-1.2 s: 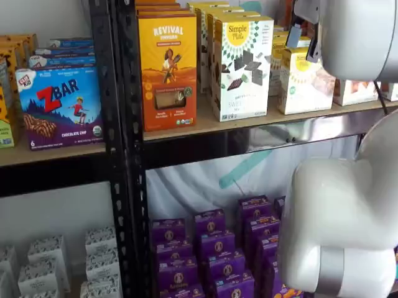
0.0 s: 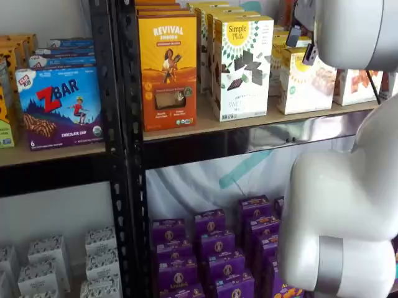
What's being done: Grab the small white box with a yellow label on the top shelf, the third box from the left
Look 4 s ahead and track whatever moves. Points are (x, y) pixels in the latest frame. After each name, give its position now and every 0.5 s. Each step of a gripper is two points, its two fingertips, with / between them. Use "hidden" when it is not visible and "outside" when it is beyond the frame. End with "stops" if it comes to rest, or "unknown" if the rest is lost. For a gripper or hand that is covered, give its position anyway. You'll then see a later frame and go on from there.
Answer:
small white box with yellow label: (307, 81) (307, 81) (307, 81) (307, 81) (307, 81) (309, 81) (311, 82) (314, 83) (318, 85)
robot gripper: (308, 64)/(290, 46) (310, 68)/(292, 50) (312, 72)/(294, 53) (311, 75)/(295, 57) (309, 76)/(297, 62) (308, 76)/(300, 67) (309, 77)/(303, 69) (312, 77)/(306, 69) (315, 78)/(310, 70)

